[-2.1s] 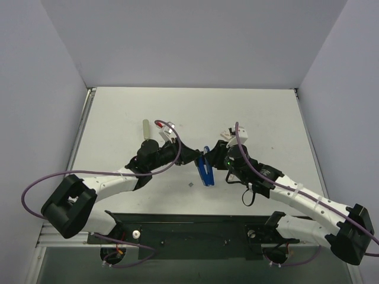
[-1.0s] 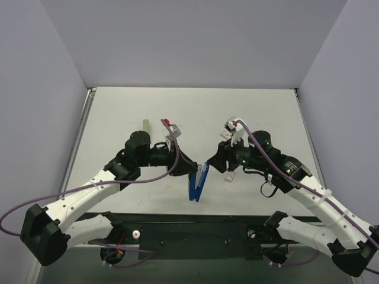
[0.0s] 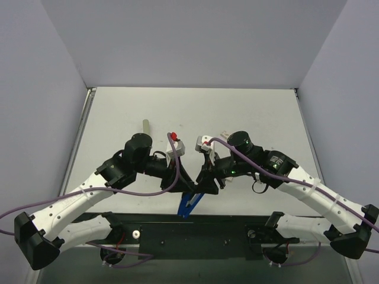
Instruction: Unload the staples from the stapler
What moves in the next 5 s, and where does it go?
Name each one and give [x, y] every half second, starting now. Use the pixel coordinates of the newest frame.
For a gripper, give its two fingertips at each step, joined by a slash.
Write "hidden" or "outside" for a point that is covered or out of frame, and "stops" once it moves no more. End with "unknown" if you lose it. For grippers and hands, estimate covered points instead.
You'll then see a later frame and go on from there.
blue stapler: [190, 199] [190, 201] [189, 199] [189, 198] [190, 191] [186, 182] [183, 180] [182, 181] [180, 174] [179, 169] [180, 167]
robot's left gripper: [193, 184]/[193, 190] [193, 185]/[192, 191] [192, 186]/[191, 192] [191, 182]/[192, 188] [190, 176]/[191, 182] [184, 165]/[188, 171] [181, 162]/[185, 167] [179, 159]/[184, 164] [173, 153]/[179, 156] [171, 142]/[177, 145] [172, 137]/[178, 140]
robot's right gripper: [194, 190]/[195, 181] [193, 190]/[193, 188] [200, 196]/[201, 193] [200, 196]/[203, 184] [199, 168]/[200, 167] [187, 162]/[189, 162] [187, 162]/[188, 162] [187, 169]/[188, 168] [188, 168]/[189, 167] [187, 173]/[188, 172] [185, 166]/[186, 165]

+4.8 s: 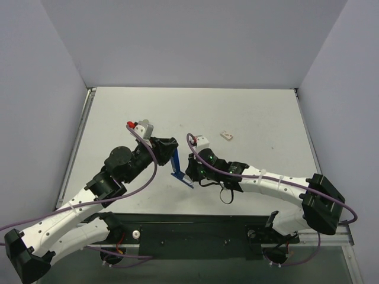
blue stapler: [179, 168] [181, 165] [182, 162] [182, 156] [183, 154] [184, 149] [181, 150] [178, 151] [178, 151] [180, 155] [182, 160]
robot's left gripper: [171, 139]/[177, 142] [174, 136]/[180, 138] [182, 128]/[189, 130] [188, 114]/[195, 117] [190, 114]/[197, 117] [180, 111]/[187, 114] [175, 119]/[181, 122] [172, 121]/[179, 123] [171, 121]/[177, 124] [168, 130]/[175, 132] [174, 143]/[179, 145]
robot's right gripper: [186, 171]/[187, 171] [181, 164]/[183, 163] [178, 161]/[179, 161] [177, 163]/[178, 163] [177, 164]/[178, 164] [185, 158]/[186, 158] [205, 162]/[206, 162] [195, 180]/[196, 179] [188, 177]/[189, 176] [192, 169]/[193, 168] [196, 157]/[198, 156]

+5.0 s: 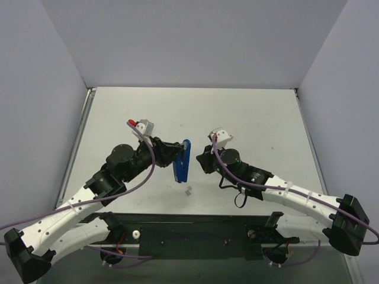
blue stapler: [182, 161] [189, 172] [193, 184] [194, 185] [194, 184] [195, 187] [199, 181] [195, 163] [180, 144] [171, 132] [163, 125]
robot's left gripper: [175, 144]/[181, 147] [187, 155]/[192, 159] [195, 167]/[197, 173] [196, 168]/[197, 174] [199, 168]/[200, 174] [201, 171]/[201, 177] [202, 165]/[204, 171] [193, 148]/[199, 152] [175, 129]/[182, 131] [168, 119]/[174, 120] [158, 111]/[164, 112]
robot's right gripper: [197, 156]/[198, 156] [208, 152]/[209, 152] [203, 175]/[203, 173] [200, 183]/[200, 182] [194, 186]/[194, 185] [196, 189]/[196, 188] [204, 176]/[205, 174] [214, 164]/[221, 159] [213, 164]/[222, 161] [209, 165]/[218, 162] [209, 166]/[218, 163]

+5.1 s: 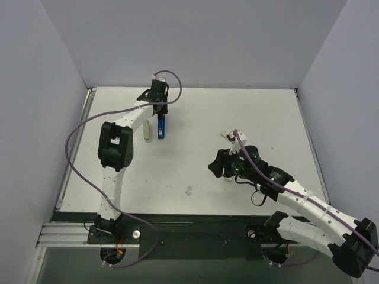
robot's left gripper: [157, 111]/[163, 111] [154, 113]/[163, 113] [150, 102]/[165, 103] [175, 108]/[191, 111] [186, 142]/[202, 146] [188, 157]/[203, 163] [189, 158]/[204, 165] [189, 158]/[204, 165] [187, 157]/[202, 164] [176, 151]/[192, 157] [157, 150]/[175, 156]
robot's right gripper: [209, 166]/[218, 163] [208, 167]/[218, 164] [208, 161]/[220, 158] [221, 154]/[235, 155] [226, 167]/[242, 171] [223, 169]/[238, 175] [215, 164]/[230, 169] [207, 168]/[222, 171] [205, 165]/[221, 166] [193, 183]/[207, 177] [184, 198]/[194, 190]

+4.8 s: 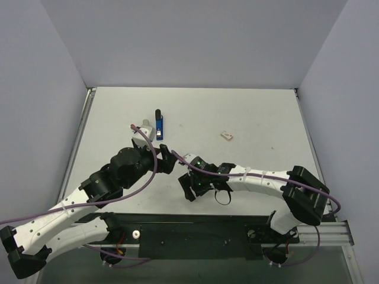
robot's left gripper: [160, 149]/[178, 155] [152, 151]/[171, 157] [146, 151]/[165, 157] [145, 150]/[165, 156] [145, 149]/[165, 154] [153, 150]/[171, 156] [158, 153]/[174, 157] stops
robot's right gripper: [187, 197]/[197, 189] [183, 200]/[191, 194] [182, 195]/[187, 191] [185, 193]/[187, 192] [197, 179]/[199, 178] [227, 171]/[230, 171] stops

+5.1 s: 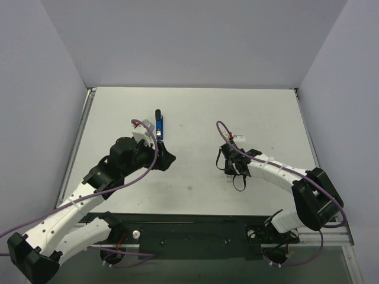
robot's left gripper: [159, 152]/[175, 157] [159, 152]/[175, 157] [159, 153]/[175, 157] [156, 151]/[173, 155] [148, 153]/[165, 156] [146, 153]/[163, 156] [145, 153]/[162, 156] [146, 153]/[164, 156] stops
robot's right gripper: [229, 171]/[232, 171] [226, 171]/[233, 171] [209, 171]/[219, 169] [191, 187]/[203, 183] [182, 191]/[192, 185] [185, 190]/[192, 186] [187, 188]/[189, 186] [198, 181]/[200, 180] [222, 174]/[225, 173] [230, 175]/[233, 175] [231, 175]/[234, 175]

